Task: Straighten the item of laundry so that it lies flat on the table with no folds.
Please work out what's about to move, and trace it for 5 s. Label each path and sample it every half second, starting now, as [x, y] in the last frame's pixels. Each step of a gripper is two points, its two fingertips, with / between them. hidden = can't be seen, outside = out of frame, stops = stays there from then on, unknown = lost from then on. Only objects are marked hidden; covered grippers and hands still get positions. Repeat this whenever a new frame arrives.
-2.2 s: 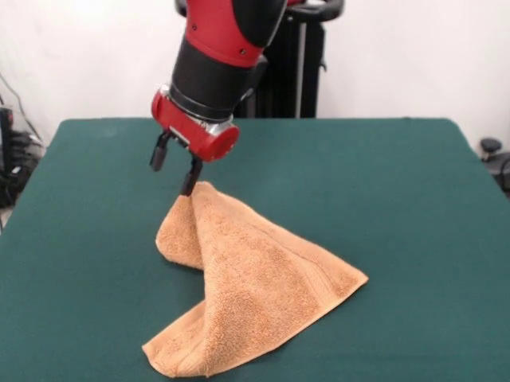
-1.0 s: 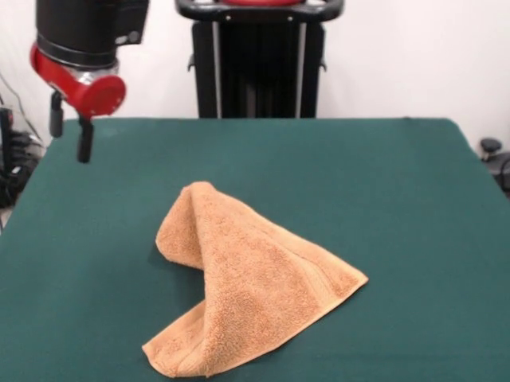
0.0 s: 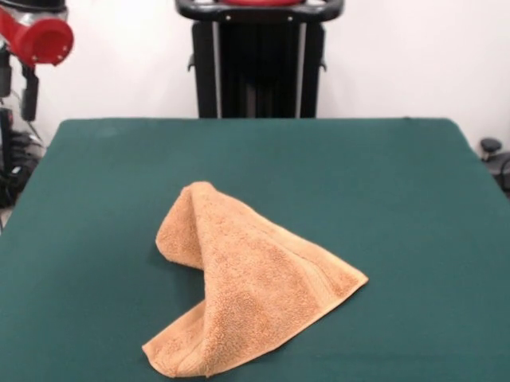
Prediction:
orange towel: [245, 285] [245, 285] [245, 285] [245, 285] [245, 285] [245, 286] [245, 286] [245, 286] [233, 294] [218, 305] [215, 307]
gripper: [26, 118]/[7, 100] [74, 142]/[52, 123] [176, 194]/[149, 176] [213, 227]/[189, 208] [213, 249]/[190, 227] [226, 266]/[204, 243] [229, 269]/[208, 244] [269, 272]/[248, 246] [232, 310]/[212, 284] [155, 355]/[136, 330] [158, 355]/[139, 330]

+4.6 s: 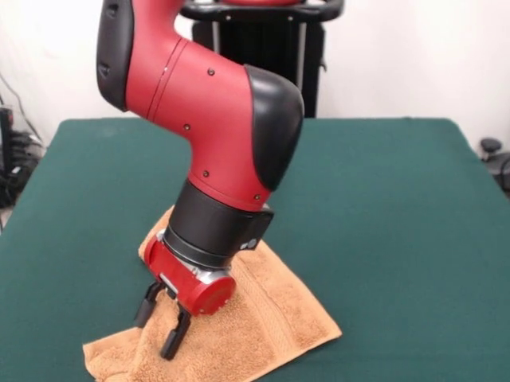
orange towel: [215, 307] [215, 307] [215, 307] [215, 307] [215, 307] [215, 307] [215, 308] [212, 313] [210, 316] stops
gripper: [158, 355]/[139, 331] [158, 355]/[139, 330] [159, 341]/[141, 316] [162, 240]/[150, 215] [165, 217]/[152, 192] [206, 238]/[189, 213] [233, 291]/[214, 267] [225, 320]/[204, 297] [217, 317]/[214, 313] [214, 317]/[214, 317] [216, 320]/[216, 320]

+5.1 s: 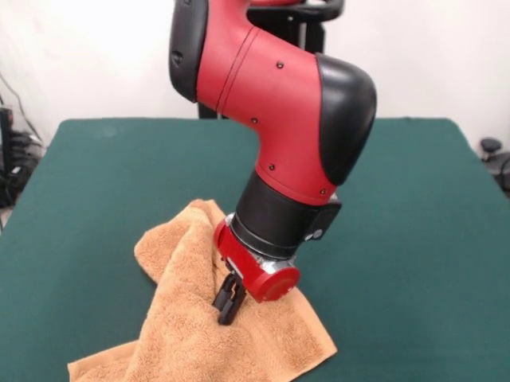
orange towel: [209, 318] [211, 320] [243, 320] [275, 317] [294, 316] [293, 317] [294, 317] [300, 317] stops
gripper: [216, 320]/[216, 320] [219, 318]/[219, 318] [257, 314]/[257, 314] [312, 307]/[312, 307] [297, 291]/[297, 291] [215, 262]/[215, 262] [253, 283]/[253, 283] [278, 296]/[278, 296] [284, 295]/[284, 295] [287, 293]/[287, 293] [324, 281]/[324, 281]

